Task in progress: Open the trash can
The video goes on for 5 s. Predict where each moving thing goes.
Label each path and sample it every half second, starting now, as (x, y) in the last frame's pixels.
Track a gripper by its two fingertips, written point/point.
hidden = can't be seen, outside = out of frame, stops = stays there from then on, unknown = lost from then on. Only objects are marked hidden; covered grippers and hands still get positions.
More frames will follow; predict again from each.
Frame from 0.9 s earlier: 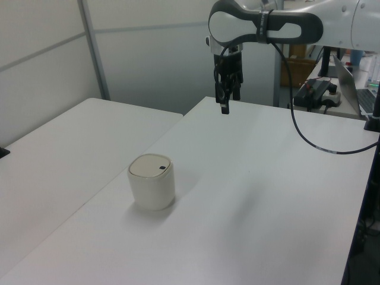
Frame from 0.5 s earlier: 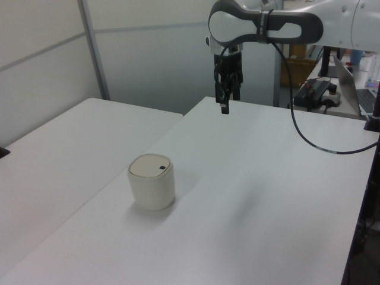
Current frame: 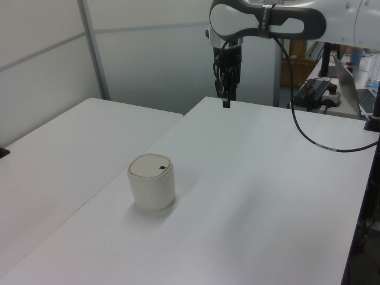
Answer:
cream trash can lid: (150, 166) (150, 166) (150, 166) (150, 166) (150, 166) (150, 166) (148, 164) (137, 151) stops
gripper: (233, 101)/(227, 108) (229, 106)/(229, 106) (205, 116)/(205, 116) (168, 136)/(168, 136) (156, 159)/(156, 159) (157, 167)/(157, 167) (158, 164)/(158, 165) (179, 137)/(178, 139) (213, 110)/(206, 119) (221, 103)/(211, 117) (223, 106)/(213, 120)

